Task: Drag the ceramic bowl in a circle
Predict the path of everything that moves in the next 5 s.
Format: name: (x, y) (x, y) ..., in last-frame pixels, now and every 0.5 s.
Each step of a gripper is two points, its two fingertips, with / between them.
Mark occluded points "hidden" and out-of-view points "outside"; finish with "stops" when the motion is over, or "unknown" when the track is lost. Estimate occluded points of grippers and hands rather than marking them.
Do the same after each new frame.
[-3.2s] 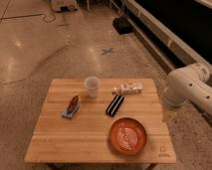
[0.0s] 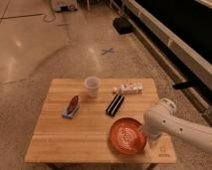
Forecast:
orange ceramic bowl: (128, 136) (127, 133) (126, 129) (124, 126) stops
robot's right gripper: (149, 145)/(137, 129) (145, 141)/(137, 130) (141, 133)/(137, 128) (137, 135)/(133, 131) (128, 137)/(123, 132) (124, 138)/(116, 131) (138, 142)/(120, 125) (149, 151)/(131, 130) (145, 152)/(128, 131) (141, 152)/(127, 133) (132, 144)/(128, 138)

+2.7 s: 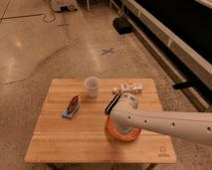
orange ceramic bowl: (124, 125) (124, 125) (124, 125) (124, 125) (124, 126) (124, 128) (119, 129) (115, 131) (113, 133) (106, 134) (98, 136)
robot's right gripper: (126, 139)/(114, 128) (145, 144)/(126, 125) (147, 153)/(130, 132) (144, 152)/(128, 131) (138, 149)/(127, 136) (131, 142)/(129, 140) (124, 142)/(123, 140) (121, 145)/(120, 144) (121, 145)/(120, 144) (117, 145)/(116, 144) (106, 147)/(105, 146)

